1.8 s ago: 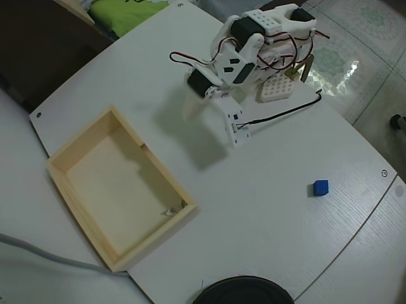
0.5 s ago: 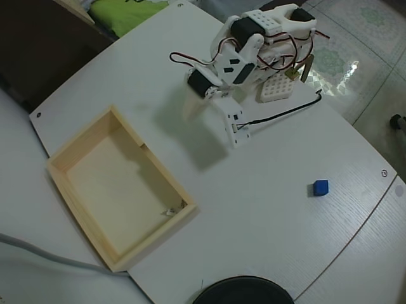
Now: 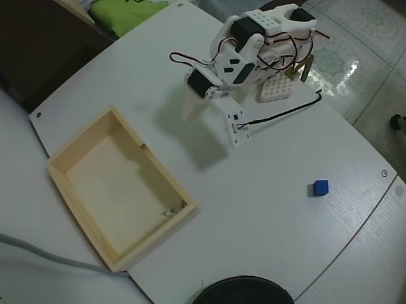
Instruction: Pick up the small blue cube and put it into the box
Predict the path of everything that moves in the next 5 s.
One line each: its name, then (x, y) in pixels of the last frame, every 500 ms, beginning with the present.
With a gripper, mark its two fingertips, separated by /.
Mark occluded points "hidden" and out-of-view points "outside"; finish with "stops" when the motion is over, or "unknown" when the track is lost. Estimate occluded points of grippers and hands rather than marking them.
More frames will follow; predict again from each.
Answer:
white robot gripper: (185, 119)/(188, 120) (185, 119)/(188, 120) (182, 97)/(192, 99) (179, 76)/(195, 79) (226, 89)/(233, 85) (274, 132)/(275, 123) (278, 159)/(278, 146) (300, 169)/(292, 148) (318, 184)/(303, 158) (332, 198)/(310, 169) (334, 200)/(310, 172)

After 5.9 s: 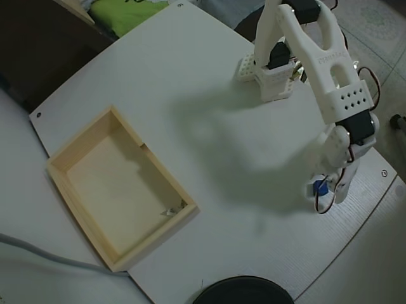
small blue cube: (321, 188) (318, 185) (315, 182) (287, 194) (254, 209) (220, 225) (157, 197) (94, 169) (116, 166) (130, 164) (130, 164)
white robot gripper: (338, 202)/(311, 178) (331, 196)/(311, 177) (323, 190)/(310, 175) (295, 203)/(285, 188) (261, 220)/(253, 204) (227, 237)/(221, 220) (159, 209)/(160, 194) (91, 180)/(99, 168) (90, 186)/(104, 164) (80, 176)/(102, 152) (56, 140)/(89, 128)

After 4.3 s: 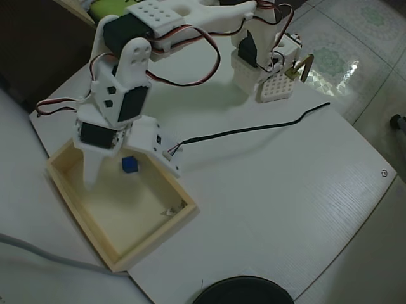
white robot gripper: (89, 190)/(107, 162) (66, 154)/(94, 138) (42, 119)/(81, 113) (106, 102)/(121, 99) (155, 111)/(160, 110) (169, 124)/(174, 123) (175, 130)/(180, 129) (178, 129)/(183, 129) stops

